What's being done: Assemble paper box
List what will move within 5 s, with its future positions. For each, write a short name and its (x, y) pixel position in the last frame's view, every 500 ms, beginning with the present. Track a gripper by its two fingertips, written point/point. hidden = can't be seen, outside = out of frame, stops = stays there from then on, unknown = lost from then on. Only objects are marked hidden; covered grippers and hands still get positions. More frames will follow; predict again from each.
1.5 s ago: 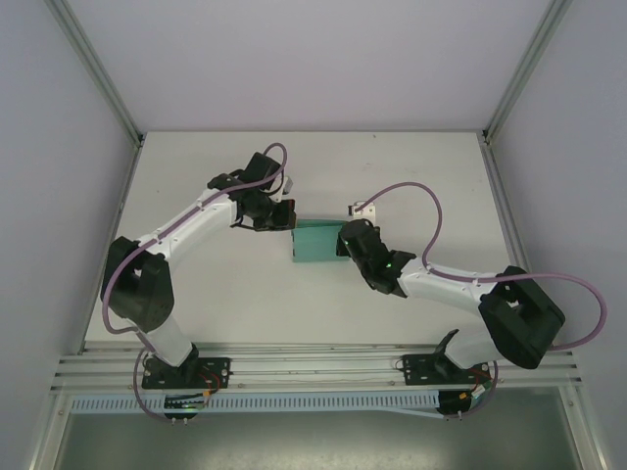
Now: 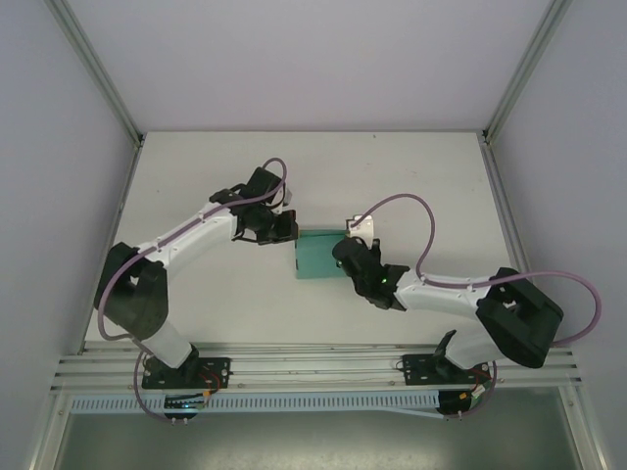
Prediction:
teal paper box: (323, 254) (328, 263) (334, 267) (339, 270) (340, 271) (340, 272) (341, 273) (341, 275) (344, 276) (351, 278) (352, 278)
robot's left gripper: (296, 234)/(296, 234) (301, 246)/(301, 246) (306, 255)/(306, 255) (311, 257)/(311, 257) (311, 258)/(311, 258) (307, 259)/(313, 261) (293, 259)/(319, 267) (285, 258)/(313, 256) (304, 264)/(317, 265) (326, 274)/(331, 277) (326, 270)/(332, 274)
robot's right gripper: (350, 235)/(350, 235) (356, 246)/(356, 246) (358, 253)/(363, 252) (355, 258)/(385, 251) (366, 245)/(394, 245) (367, 255)/(383, 257) (366, 255)/(381, 256) (367, 257)/(381, 258) (367, 256)/(379, 257) (373, 254)/(380, 254) (375, 252)/(380, 253)

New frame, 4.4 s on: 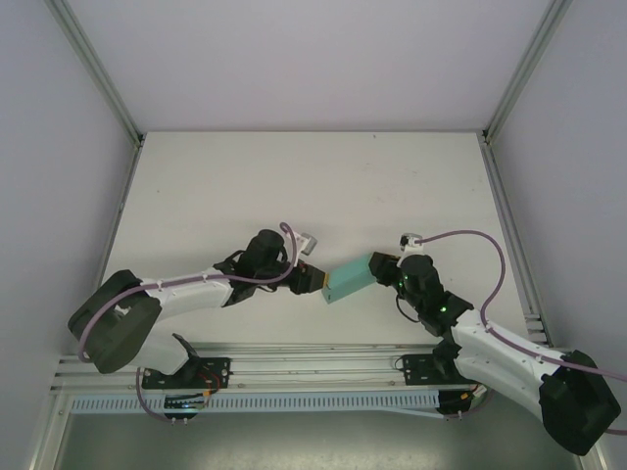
teal paper box: (351, 278) (353, 277) (348, 281) (348, 281) (348, 281) (348, 281) (347, 278) (341, 254) (337, 214) (334, 222) (333, 226)
robot's left gripper: (323, 273)/(329, 276) (326, 272)/(330, 275) (316, 254)/(339, 270) (283, 234)/(315, 243) (253, 229)/(286, 230) (227, 241)/(261, 240) (220, 244)/(256, 242) (212, 239)/(249, 237) (211, 238)/(247, 235) stops
robot's right gripper: (372, 254)/(379, 255) (376, 252)/(380, 253) (370, 254)/(383, 255) (361, 249)/(393, 244) (339, 257)/(340, 218) (348, 280)/(329, 249) (348, 284)/(336, 262) (342, 264)/(336, 252) (333, 206)/(333, 193) (331, 224)/(332, 209) (327, 255)/(328, 221)

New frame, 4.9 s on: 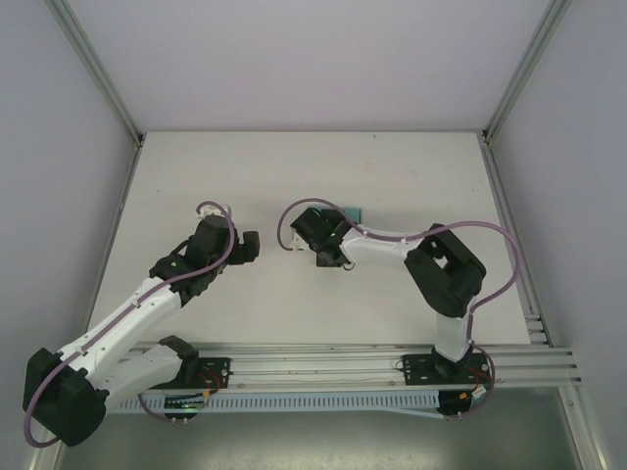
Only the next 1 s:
robot's left gripper: (212, 235)/(248, 232) (211, 228)/(246, 223) (172, 218)/(206, 211)
robot's right gripper: (328, 250)/(329, 217) (353, 209)/(382, 184) (423, 217)/(457, 219)

